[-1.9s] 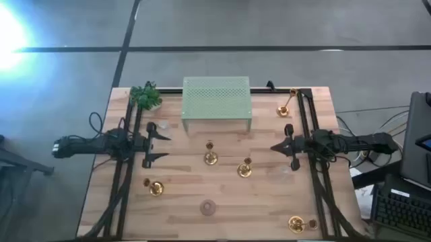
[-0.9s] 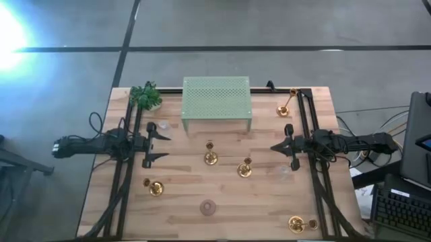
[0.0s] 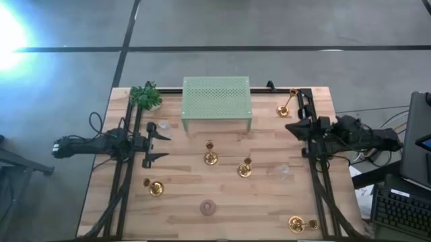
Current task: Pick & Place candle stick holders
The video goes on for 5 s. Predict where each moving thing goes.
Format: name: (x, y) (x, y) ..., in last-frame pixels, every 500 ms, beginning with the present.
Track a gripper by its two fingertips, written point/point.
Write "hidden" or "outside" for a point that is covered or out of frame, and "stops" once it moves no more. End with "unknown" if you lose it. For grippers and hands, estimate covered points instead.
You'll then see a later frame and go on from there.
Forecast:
robot's right gripper: (284, 125)/(284, 125) (265, 122)/(265, 122) (284, 118)/(284, 118) (276, 121)/(277, 121) (266, 136)/(266, 136) (262, 159)/(262, 159) (254, 165)/(255, 164) (248, 170)/(250, 163) (244, 168)/(245, 161) (244, 164)/(244, 164) (244, 161)/(244, 161)

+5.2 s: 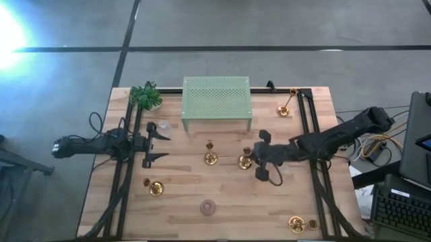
brass candlestick holder: (246, 159) (242, 132) (231, 113) (226, 91) (223, 75) (220, 74) (224, 75) stops
robot's right gripper: (245, 154)/(245, 154) (241, 127)/(241, 127) (230, 108)/(230, 108) (225, 83)/(225, 83) (222, 69)/(222, 69) (219, 70)/(219, 69) (223, 70)/(223, 70) (224, 71)/(224, 71) (225, 72)/(225, 72) (225, 72)/(226, 71) (225, 74)/(227, 69)

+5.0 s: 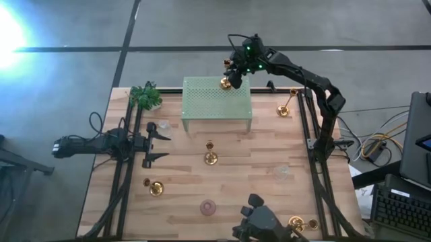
robot's right gripper: (225, 74)/(227, 69) (239, 76)/(242, 70) (265, 99)/(266, 94) (270, 127)/(270, 124) (282, 145)/(282, 145) (284, 150)/(284, 150) (289, 166)/(289, 166) (295, 177)/(295, 177) (291, 180)/(294, 176) (281, 178)/(289, 169) (276, 173)/(284, 166)

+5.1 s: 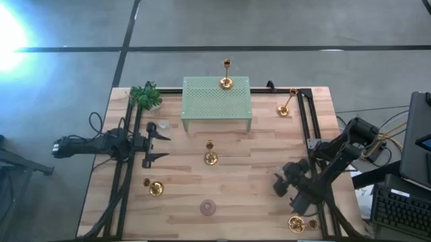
clear glass candle holder: (281, 173) (280, 172) (281, 165) (283, 150) (277, 124) (265, 106) (256, 96) (246, 87) (242, 83) stops
robot's right gripper: (275, 173)/(282, 166) (273, 168)/(277, 164) (275, 165)/(278, 162) (278, 147)/(282, 144) (272, 122)/(274, 118) (258, 102)/(261, 98) (243, 85)/(245, 81) (238, 84)/(240, 80) (238, 82)/(240, 79) (238, 83)/(240, 79) (236, 82)/(240, 75)

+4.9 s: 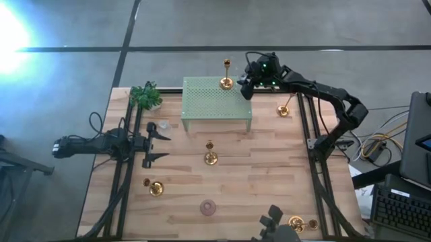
robot's right gripper: (237, 82)/(240, 77) (237, 82)/(243, 73) (245, 83)/(250, 74) (263, 81)/(268, 72) (279, 93)/(284, 86) (279, 117)/(282, 111) (273, 144)/(270, 136) (259, 148)/(256, 140) (256, 154)/(255, 152) (256, 147)/(256, 147) (261, 141)/(261, 141)

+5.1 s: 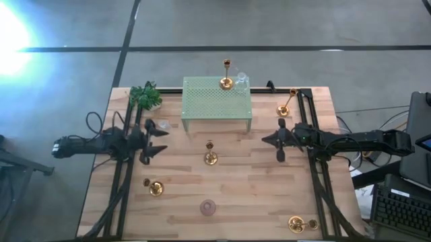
robot's left gripper: (170, 135)/(169, 146) (162, 121)/(162, 133) (155, 125)/(155, 135) (150, 147)/(153, 153) (144, 162)/(149, 168) (159, 151)/(163, 159) (177, 144)/(181, 154) (196, 143)/(198, 152) (207, 144)/(209, 153) (214, 147)/(215, 154) (216, 147)/(216, 147)

